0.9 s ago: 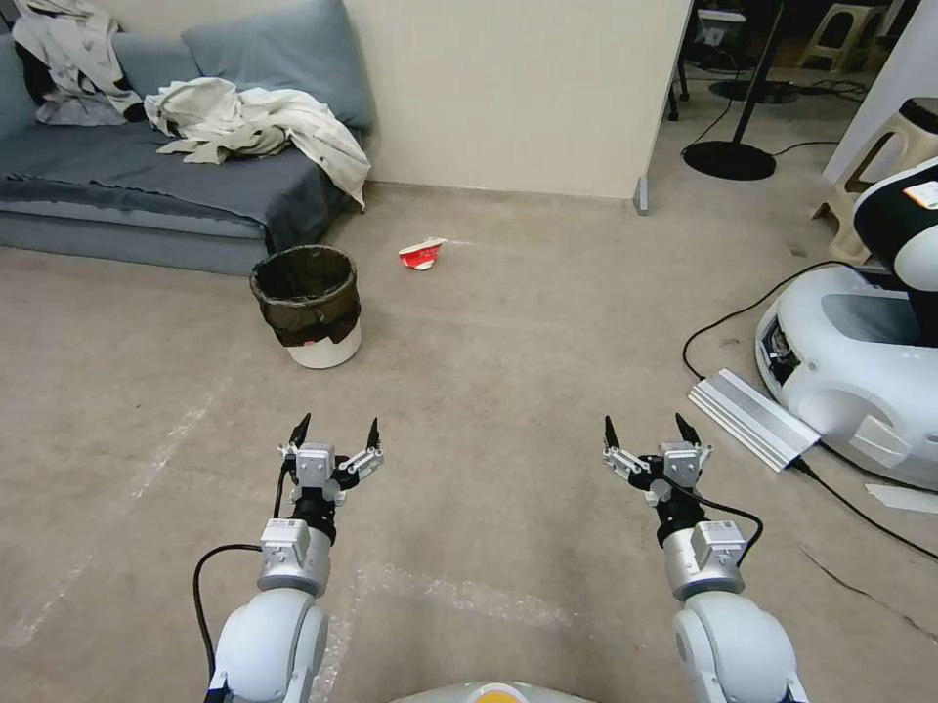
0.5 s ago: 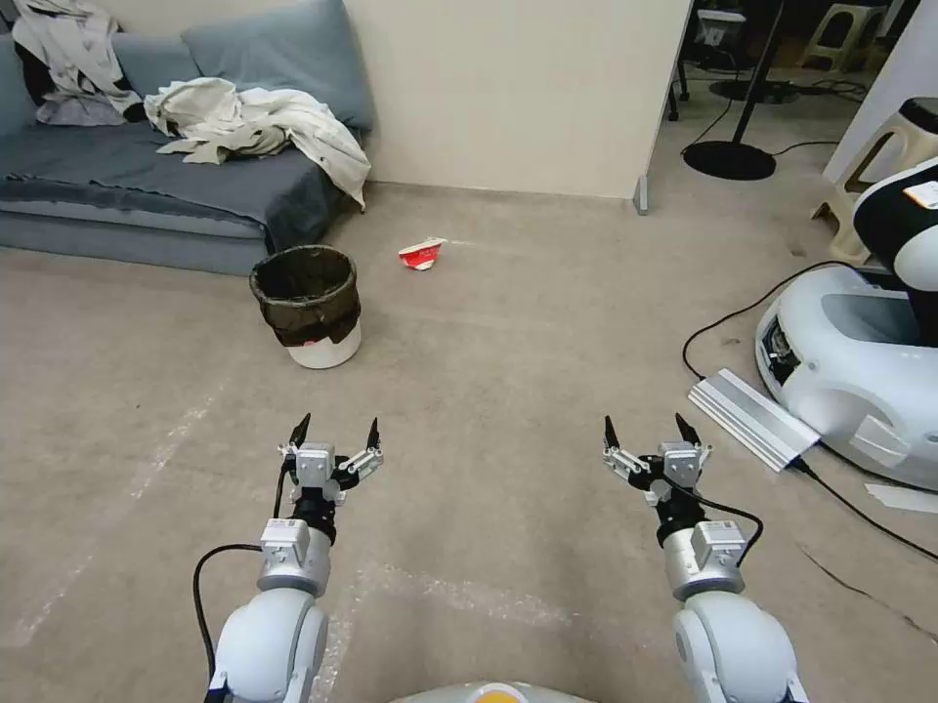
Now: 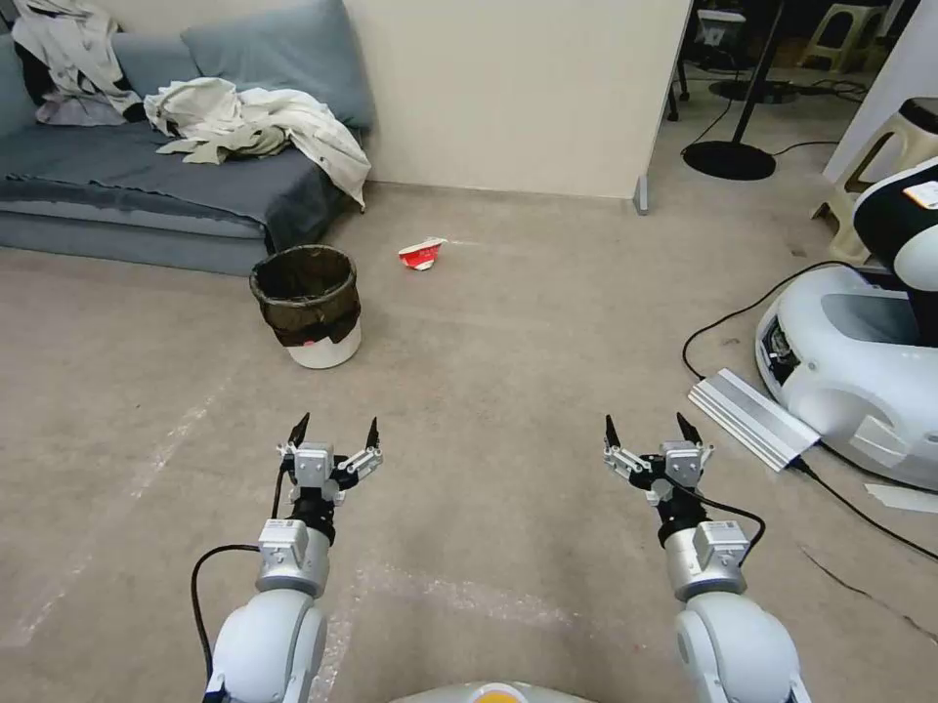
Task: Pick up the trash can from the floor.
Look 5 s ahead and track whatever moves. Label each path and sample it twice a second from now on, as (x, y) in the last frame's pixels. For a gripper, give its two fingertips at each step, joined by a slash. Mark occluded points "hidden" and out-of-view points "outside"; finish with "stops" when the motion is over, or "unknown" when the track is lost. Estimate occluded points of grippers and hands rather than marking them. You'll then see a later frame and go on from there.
white trash can with dark liner: (308, 305) (308, 305) (308, 305) (319, 303) (367, 295) (394, 298) (388, 318) (376, 364) (368, 406) (366, 414) (366, 414)
robot's left gripper: (310, 415)/(378, 418) (266, 393)/(347, 390) (224, 399)/(314, 390) (224, 402)/(314, 394) (225, 402)/(315, 395) (220, 399)/(312, 390) (216, 397)/(308, 388) (212, 397)/(305, 386) (207, 397)/(300, 385) (179, 361)/(269, 352) (231, 365)/(299, 359)
robot's right gripper: (678, 410)/(608, 412) (744, 373)/(655, 368) (745, 377)/(655, 372) (743, 378)/(653, 374) (743, 380)/(653, 375) (734, 379)/(646, 375) (734, 378)/(646, 374) (734, 378)/(646, 375) (732, 380)/(644, 377) (726, 391)/(641, 388) (712, 412)/(632, 411)

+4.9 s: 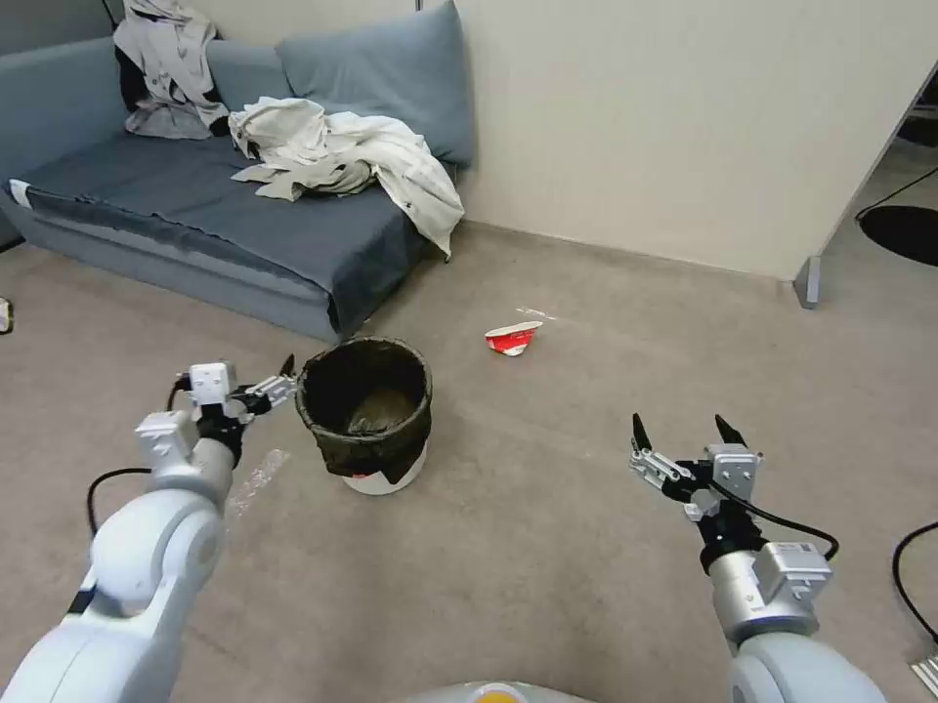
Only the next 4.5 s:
white trash can with dark liner: (366, 414) (366, 414) (366, 414) (366, 414) (366, 414) (368, 409) (372, 396) (376, 382) (403, 387) (424, 392)
robot's left gripper: (223, 361)/(294, 355) (239, 381)/(302, 372) (278, 368)/(335, 361) (274, 380)/(330, 373) (285, 389)/(339, 380) (303, 390)/(333, 384) (315, 381)/(319, 381) (303, 357)/(307, 356) (343, 345)/(347, 345) (348, 358)/(352, 357)
robot's right gripper: (718, 411)/(636, 409) (669, 430)/(596, 434) (670, 429)/(597, 432) (674, 423)/(600, 427) (677, 421)/(602, 424) (681, 418)/(605, 421) (683, 415)/(607, 418) (684, 411)/(608, 415) (692, 403)/(613, 405) (699, 400)/(619, 401)

